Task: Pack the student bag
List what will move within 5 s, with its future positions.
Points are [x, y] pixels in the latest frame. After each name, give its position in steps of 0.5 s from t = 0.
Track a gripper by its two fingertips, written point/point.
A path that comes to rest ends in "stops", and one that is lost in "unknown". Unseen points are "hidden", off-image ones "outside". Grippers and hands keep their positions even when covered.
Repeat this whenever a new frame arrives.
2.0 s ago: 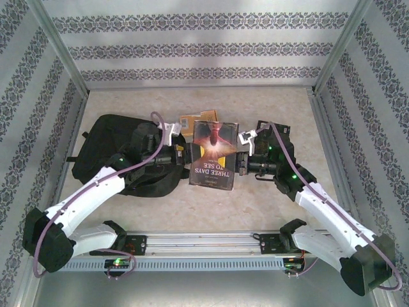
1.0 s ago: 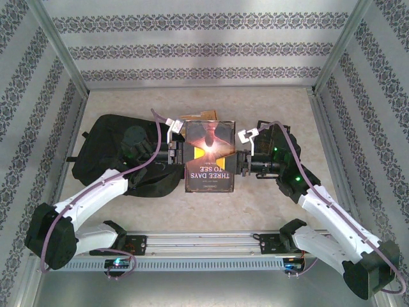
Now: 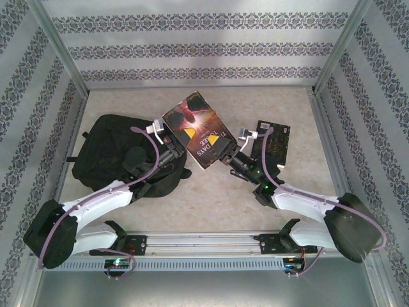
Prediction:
Three Days to See book: [199, 130] [209, 136] [233, 156] [234, 161] [225, 159] [215, 156] [203, 156] [187, 158] [171, 156] [156, 153] [150, 152]
black backpack: [130, 155] [130, 155] [130, 155] [131, 156] [134, 157] [137, 157] [142, 159] [149, 162] stops
robot's left gripper: [194, 131]/[194, 130] [190, 138]/[196, 135] [176, 153]/[192, 156] [174, 163]/[182, 165] [176, 163]/[176, 163] [169, 149]/[169, 149] [162, 145]/[162, 145] [165, 145]/[165, 146] [163, 145]/[163, 145] [159, 141]/[159, 141] [155, 145]/[156, 145]
robot's right gripper: [210, 137]/[210, 140] [218, 141]/[218, 142] [242, 161]/[244, 162] [243, 163]/[244, 164] [241, 165]/[242, 165] [230, 159]/[231, 159] [205, 160]/[206, 160] [193, 158]/[194, 158] [168, 153]/[169, 154] [149, 149]/[159, 157] [180, 142]/[190, 144]

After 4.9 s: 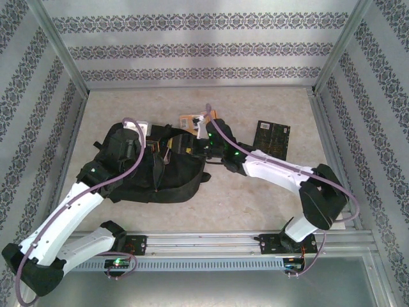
orange paperback book: [199, 123] [199, 123] [199, 123] [205, 127] [225, 146] [223, 172] [223, 172] [218, 172] [218, 170] [219, 166] [213, 155]
robot's left gripper: [156, 144]/[156, 144] [139, 148]/[139, 148] [139, 148]/[151, 145] [149, 148]/[164, 146] [165, 145]/[183, 148] [192, 166]/[208, 172] [193, 175]/[207, 180] [192, 176]/[207, 180] [193, 177]/[207, 181] [188, 171]/[204, 176] [183, 153]/[200, 153]
robot's right gripper: [170, 143]/[180, 146] [227, 132]/[239, 135] [204, 114]/[204, 114] [212, 126]/[212, 126] [232, 148]/[232, 148] [221, 167]/[229, 168] [230, 167]/[239, 168] [222, 169]/[229, 170] [218, 169]/[223, 171] [225, 164]/[226, 165] [225, 148]/[226, 149]

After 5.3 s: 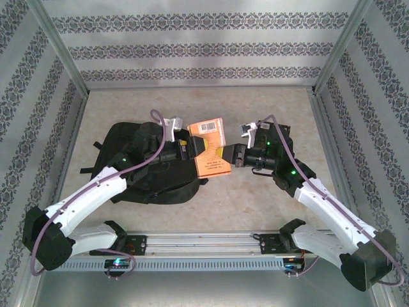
orange paperback book: [210, 148] [208, 145] [199, 139] [194, 135] [190, 131] [215, 139] [240, 155] [241, 165] [239, 164] [237, 158] [207, 160]
robot's left gripper: [193, 145]/[207, 144] [203, 140]/[205, 140] [194, 135]/[195, 134] [185, 123]/[185, 122] [182, 127]/[182, 125] [178, 146]/[185, 140] [185, 159]/[198, 160] [192, 161]/[205, 166] [198, 162]/[199, 162] [189, 154]/[189, 154] [175, 153]/[175, 153]
robot's right gripper: [217, 152]/[218, 152] [215, 149]/[215, 149] [217, 147]/[226, 153] [201, 137]/[202, 146] [200, 133]/[200, 137] [226, 139]/[227, 141] [247, 159]/[249, 161] [245, 166]/[248, 168] [245, 168]/[248, 170] [243, 162]/[246, 163] [218, 160]/[221, 162]

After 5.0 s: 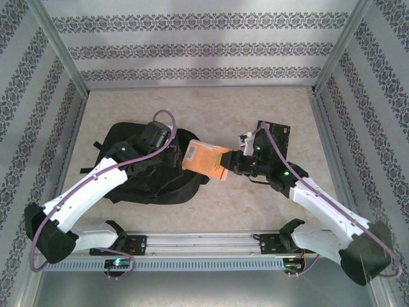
orange paperback book: [207, 160] [194, 161] [194, 161] [194, 161] [193, 168] [182, 161] [159, 160] [148, 161] hidden hidden hidden
robot's left gripper: [175, 153]/[175, 153] [171, 155]/[184, 156] [173, 151]/[189, 152] [173, 154]/[173, 154] [156, 147]/[157, 147] [154, 146]/[155, 146] [157, 144]/[157, 144] [158, 136]/[159, 136] [160, 140]/[161, 140] [184, 158]/[187, 159] [184, 153]/[201, 156]
robot's right gripper: [218, 161]/[220, 162] [203, 161]/[206, 162] [202, 161]/[204, 162] [202, 161]/[205, 162] [203, 170]/[206, 171] [194, 158]/[196, 159] [161, 159]/[163, 161] [137, 160]/[148, 166] [169, 162]/[180, 164] [228, 141]/[238, 144] [247, 142]/[261, 148]

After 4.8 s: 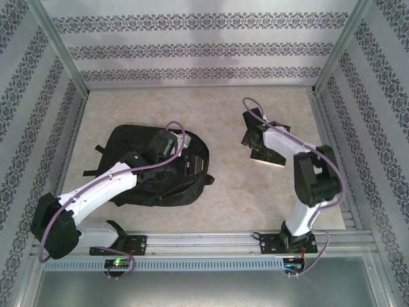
black paperback book: [270, 144] [259, 155] [248, 165] [244, 169] [244, 169] [244, 168] [244, 167] [243, 165] [236, 154] [229, 143] [225, 136]
robot's left gripper: [188, 163]/[201, 165] [183, 146]/[201, 150] [202, 151]/[219, 153] [223, 165]/[244, 167] [219, 171]/[238, 169] [221, 171]/[231, 169] [221, 171]/[230, 170] [217, 158]/[233, 157] [202, 141]/[220, 140] [214, 145]/[223, 141] [218, 134]/[219, 132]
robot's right gripper: [250, 142]/[262, 147] [243, 146]/[257, 154] [232, 165]/[245, 176] [266, 163]/[278, 177] [253, 164]/[262, 173] [248, 163]/[255, 168] [248, 166]/[248, 166] [252, 161]/[252, 162] [249, 144]/[250, 144] [238, 138]/[238, 138] [237, 137]/[237, 137]

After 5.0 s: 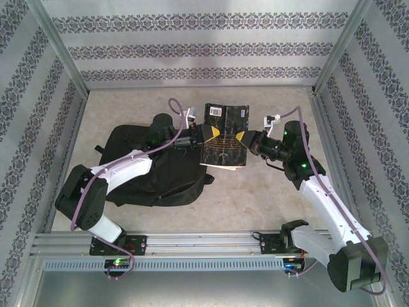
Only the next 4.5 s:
black paperback book: [225, 136] [213, 126] [204, 119] [198, 115] [197, 116] [212, 123] [241, 143] [251, 159] [250, 161] [249, 164]
robot's left gripper: [218, 134]/[219, 133] [211, 129]/[212, 128] [199, 116]/[200, 115] [191, 116]/[192, 115] [190, 119]/[191, 117] [190, 125]/[192, 119] [187, 140]/[198, 136] [194, 161]/[207, 165] [198, 169]/[206, 173] [195, 163]/[196, 163]
robot's right gripper: [237, 137]/[237, 138] [229, 142]/[238, 153] [218, 131]/[219, 145] [214, 123]/[213, 128] [212, 124]/[213, 127] [215, 126]/[216, 128] [253, 147]/[255, 149] [259, 161]/[262, 163] [260, 164]/[263, 166] [255, 163]/[258, 164]

